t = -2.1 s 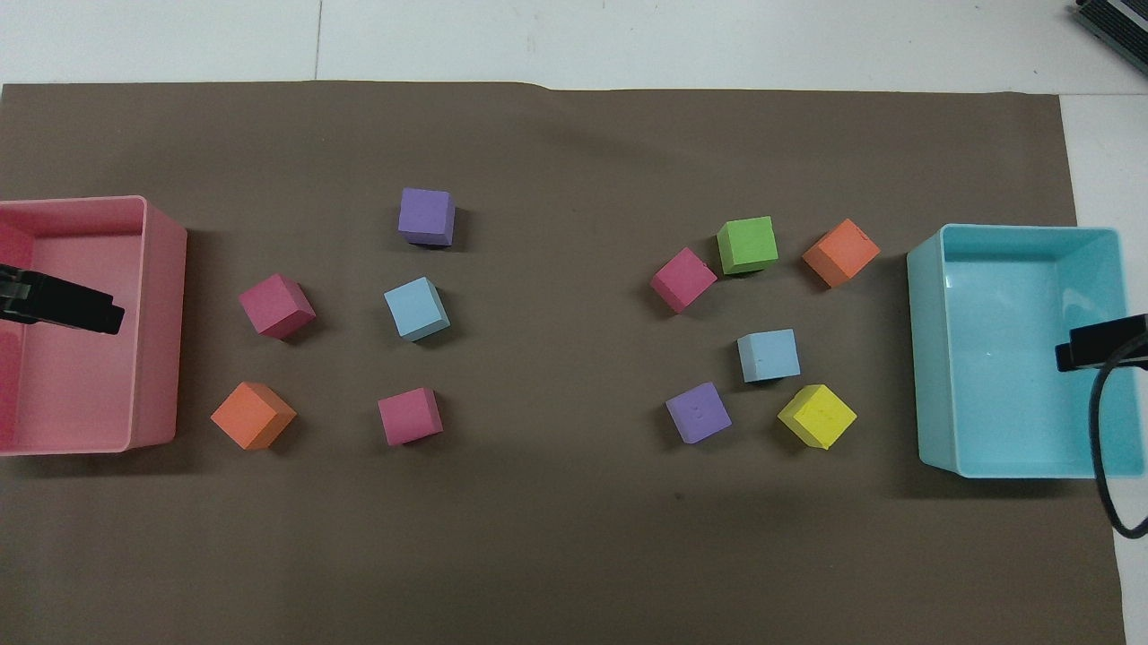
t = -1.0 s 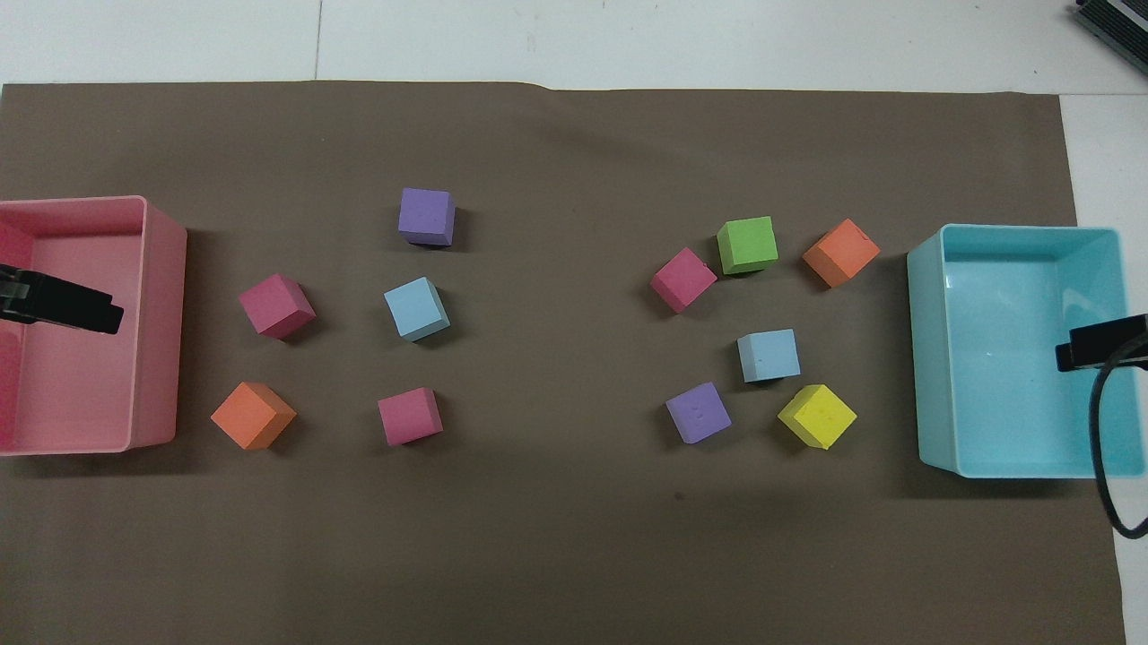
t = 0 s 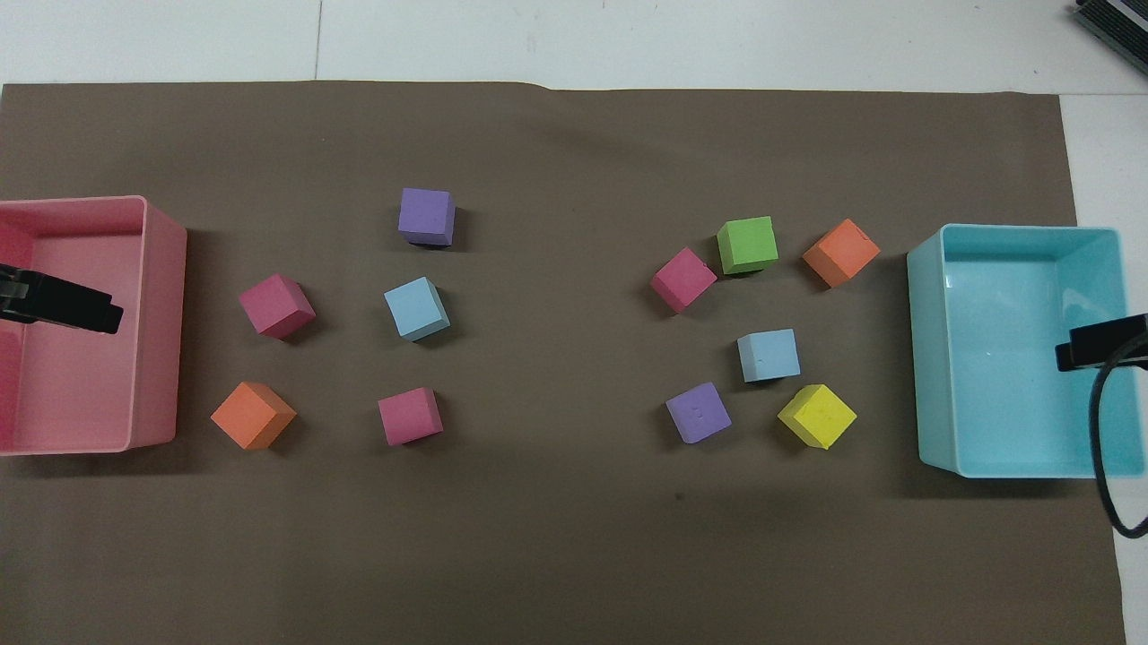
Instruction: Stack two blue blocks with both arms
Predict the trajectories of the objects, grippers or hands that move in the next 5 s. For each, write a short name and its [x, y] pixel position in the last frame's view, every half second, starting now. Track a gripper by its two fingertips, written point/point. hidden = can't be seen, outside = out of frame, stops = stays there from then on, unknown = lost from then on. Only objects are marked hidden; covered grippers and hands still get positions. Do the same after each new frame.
robot's right gripper: outside/[1069, 357] outside/[1069, 357] outside/[1069, 357] outside/[1069, 357] outside/[1069, 357] outside/[1069, 357] outside/[1069, 357] outside/[1069, 357] outside/[1069, 357] [1107, 347]/[1001, 353] [928, 333]/[839, 338]

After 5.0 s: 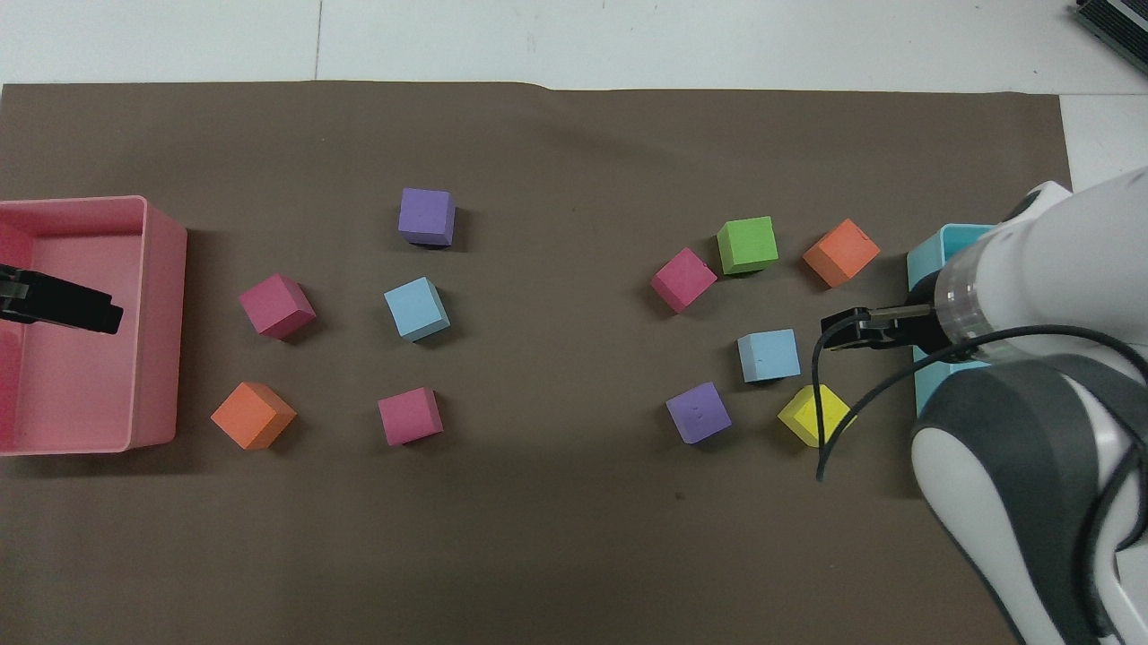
light blue block: [768, 355] [768, 355] [768, 355] [768, 355] [768, 355] [768, 355] [771, 353] [771, 333] [751, 308] [691, 301] [631, 312]
robot's right gripper: [928, 333]/[839, 338] [861, 346]/[788, 350] [831, 350]/[765, 349] [804, 345]/[741, 345] [804, 355]/[741, 355] [808, 359]/[746, 358] [794, 359]/[756, 358] [797, 340]/[760, 339] [778, 315]/[737, 316] [721, 310]/[679, 310] [629, 325]/[588, 323]

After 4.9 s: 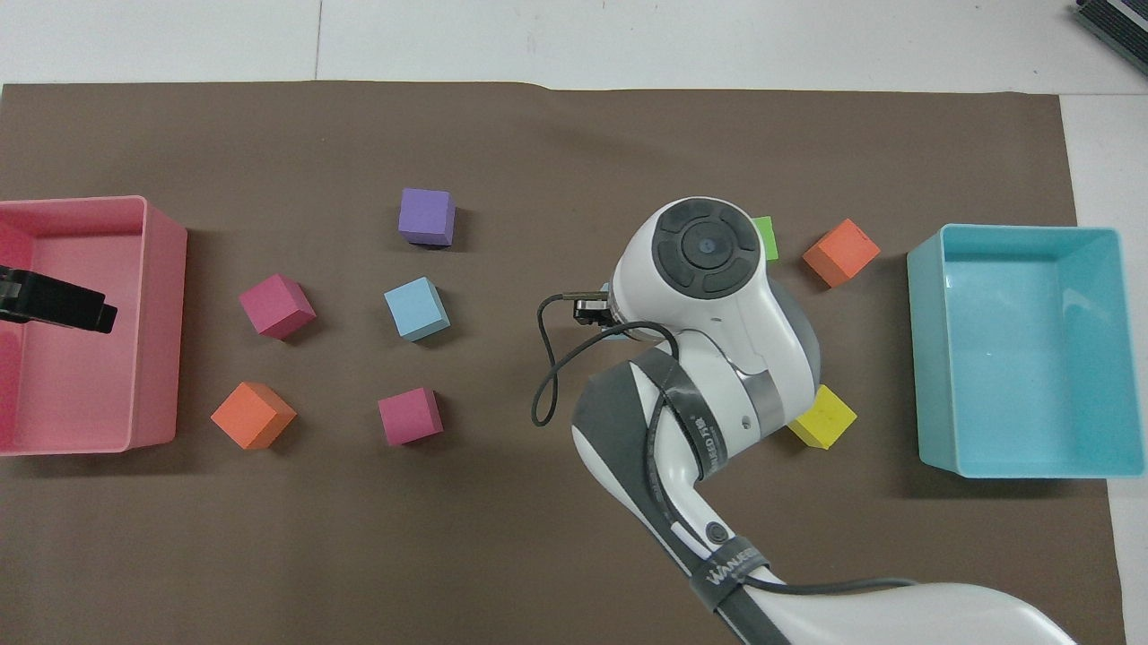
light blue block: [631, 312] hidden hidden hidden hidden hidden hidden hidden [565, 355] stops
robot's left gripper: [100, 317]/outside [100, 317]/outside [100, 317]/outside [100, 317]/outside [100, 317]/outside [100, 317]/outside [100, 317]/outside [104, 316]/outside [92, 314]/outside [187, 270]/[86, 268] [301, 253]/[214, 263]
robot's right gripper: [652, 319]/[610, 317] [594, 330]/[555, 329] [580, 339]/[542, 338] [587, 350]/[551, 348] [588, 354]/[551, 351] [585, 359]/[549, 358] [595, 361]/[542, 360] [597, 350]/[531, 349] [655, 316]/[584, 312] [676, 319]/[611, 319] [684, 325]/[629, 324]

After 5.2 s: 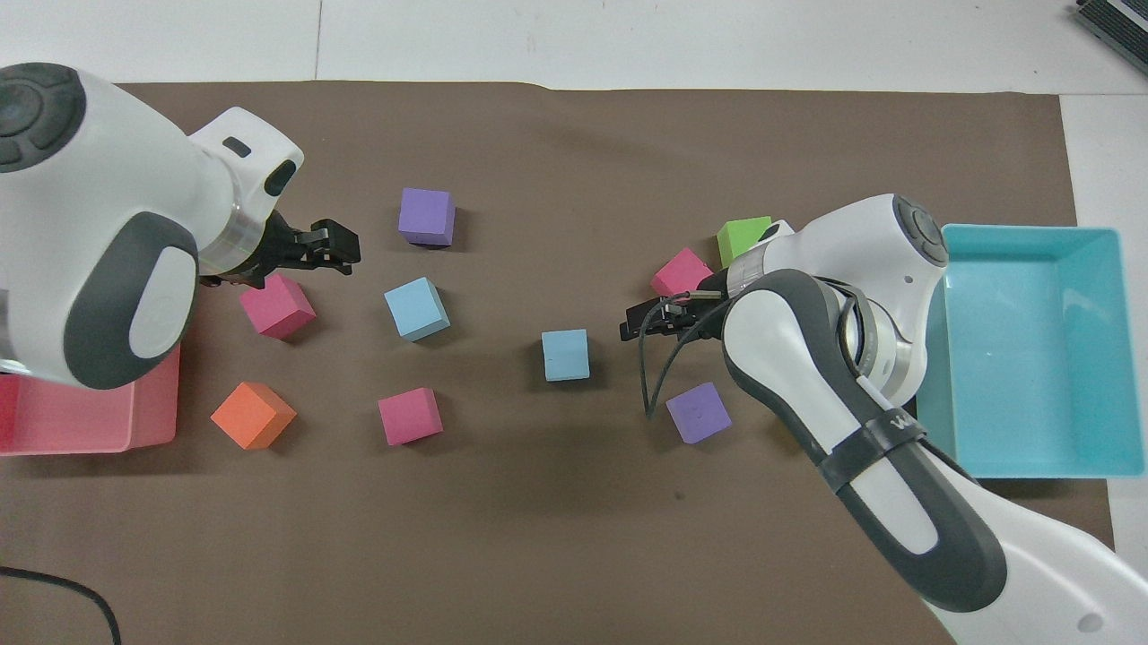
light blue block: [416, 308] [416, 308] [416, 308] [416, 308] [416, 308] [417, 309] [421, 302] [456, 304] [504, 312] [545, 326] hidden
robot's left gripper: [344, 262]/[264, 276] [416, 274]/[350, 294] [426, 275]/[363, 297] [437, 285]/[376, 306] [438, 291]/[378, 311] [441, 296]/[383, 311] [437, 295]/[399, 305] [463, 281]/[422, 288] [525, 307]/[481, 306] [568, 325]/[525, 323] [585, 336]/[542, 334]
robot's right gripper: [678, 335]/[626, 332] [640, 344]/[628, 342] [629, 346]/[628, 346] stops

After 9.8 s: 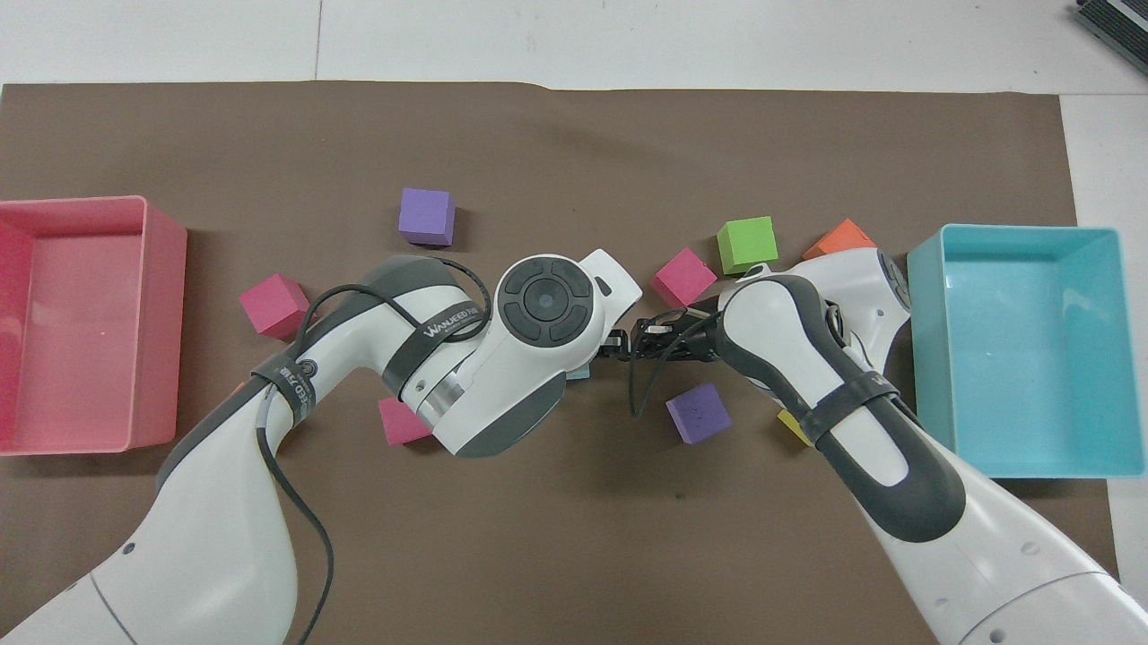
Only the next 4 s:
robot's left gripper: [595, 345]/[528, 343] [596, 345]/[528, 343] [605, 341]/[533, 344] [496, 309]/[418, 314] [349, 291]/[267, 288] [184, 298]/[90, 288] [86, 303]/outside [82, 328]/outside [55, 334]/outside
robot's right gripper: [623, 352]/[623, 352] [623, 352]/[623, 352] [623, 352]/[622, 352] [625, 349]/[625, 349] [649, 335]/[648, 335] [741, 312]/[738, 312] [844, 293]/[788, 303] [957, 289]/[875, 299] [1071, 296]/[977, 301]

